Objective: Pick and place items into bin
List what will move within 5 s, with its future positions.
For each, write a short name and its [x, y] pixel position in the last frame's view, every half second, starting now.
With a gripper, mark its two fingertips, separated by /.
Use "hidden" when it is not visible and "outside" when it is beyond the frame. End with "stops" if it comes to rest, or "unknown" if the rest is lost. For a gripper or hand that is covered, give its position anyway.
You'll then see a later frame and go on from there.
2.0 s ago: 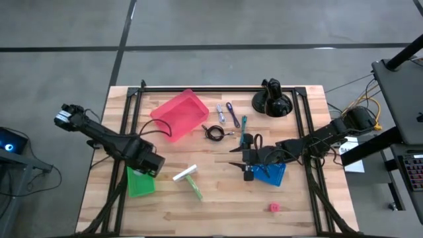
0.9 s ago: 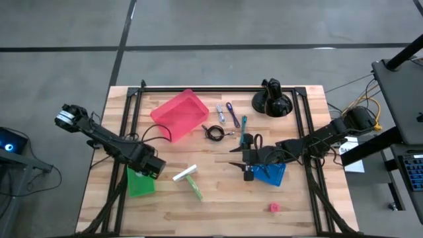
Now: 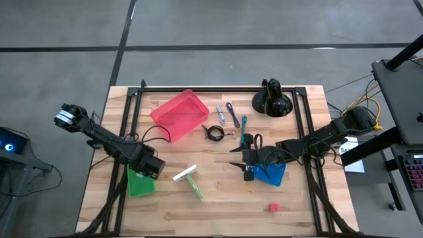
robot's left gripper: [141, 171]/[145, 173] [141, 170]/[146, 173] [141, 170]/[146, 173] [139, 170]/[147, 174] [137, 173]/[145, 178] [138, 176]/[146, 181] [142, 178]/[150, 183] [163, 165]/[167, 173] [195, 155]/[194, 168] [192, 152]/[191, 165] [191, 152]/[190, 165]

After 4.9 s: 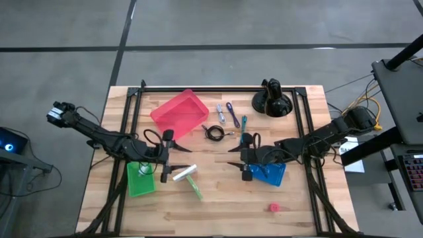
robot's right gripper: [227, 162]/[228, 152] [233, 168]/[235, 159] [248, 191]/[249, 181] [266, 209]/[266, 199] [273, 212]/[273, 201] [274, 219]/[274, 208] [276, 212]/[277, 202] stops

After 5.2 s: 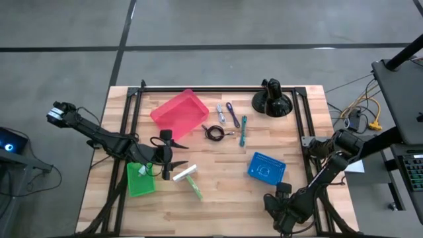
pink cube: hidden hidden [264, 206] [251, 195] [244, 185] [231, 181] [219, 178] [211, 174] [210, 175] stops
robot's left gripper: [188, 149]/[188, 160] [188, 149]/[188, 160] [188, 149]/[188, 160] [188, 149]/[188, 160] [189, 149]/[189, 160] [189, 149]/[189, 160] [189, 149]/[189, 160] [191, 163]/[188, 175] [199, 159]/[197, 171] [203, 157]/[201, 173] [206, 160]/[202, 177]
robot's right gripper: [275, 212]/[276, 202] [273, 210]/[274, 204] [264, 208]/[264, 202] [251, 198]/[252, 191] [243, 183]/[246, 177] [229, 185]/[231, 179] [218, 176]/[219, 171] [210, 173]/[210, 169] [207, 177]/[207, 173] stops

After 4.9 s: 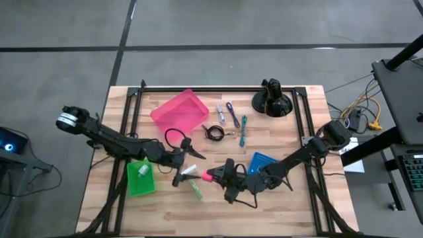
pink cube: [207, 176] [207, 177] [207, 175] [206, 175] [204, 172] [203, 169] [203, 169] [204, 165] [204, 166] [204, 165] [204, 158]
robot's left gripper: [206, 160]/[202, 177] [208, 166]/[202, 184] [209, 165]/[202, 183] [210, 161]/[204, 178] [210, 159]/[205, 177] [210, 161]/[206, 174] [209, 164]/[207, 172] [209, 162]/[207, 169] [209, 163]/[207, 171] [208, 162]/[206, 169] [208, 155]/[207, 162]
robot's right gripper: [207, 175]/[207, 171] [207, 174]/[207, 171] [207, 174]/[207, 171] [206, 174]/[205, 170] [204, 170]/[204, 167] [203, 168]/[203, 165] [203, 168]/[203, 165] [205, 163]/[204, 158] [211, 153]/[211, 148] [224, 165]/[223, 156] [237, 166]/[236, 156]

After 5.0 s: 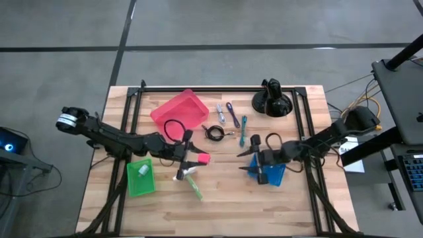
pink cube: [204, 158] [204, 154] [199, 155] [183, 155] [173, 155] hidden hidden [139, 172] [141, 179] [142, 181] [144, 183]
robot's left gripper: [208, 155]/[207, 162] [207, 152]/[207, 159] [201, 154]/[202, 160] [182, 154]/[185, 159] [160, 156]/[164, 160] [146, 163]/[151, 166] [143, 167]/[148, 170] [136, 173]/[141, 176] [140, 179]/[145, 183] stops
robot's right gripper: [237, 166]/[236, 156] [240, 155]/[240, 146] [238, 152]/[239, 142] stops

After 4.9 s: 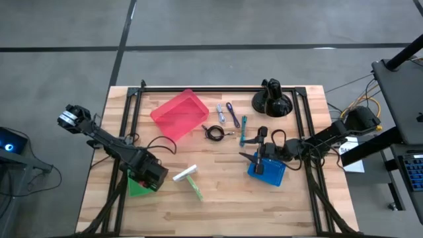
robot's left gripper: [140, 183]/[145, 186] [140, 184]/[145, 187] [140, 185]/[145, 189] [139, 186]/[146, 191] [141, 174]/[148, 179] [174, 156]/[175, 165] [195, 147]/[198, 158] [196, 148]/[199, 158] [196, 146]/[199, 157] [196, 146]/[199, 157] [198, 163]/[196, 173]
robot's right gripper: [238, 152]/[239, 142] [238, 152]/[239, 142] [238, 151]/[239, 142] [238, 150]/[239, 140] [238, 150]/[239, 140] [238, 150]/[239, 140] [237, 150]/[239, 141] [237, 150]/[239, 141] [237, 147]/[239, 138] [231, 159]/[231, 149] [229, 160]/[229, 151]

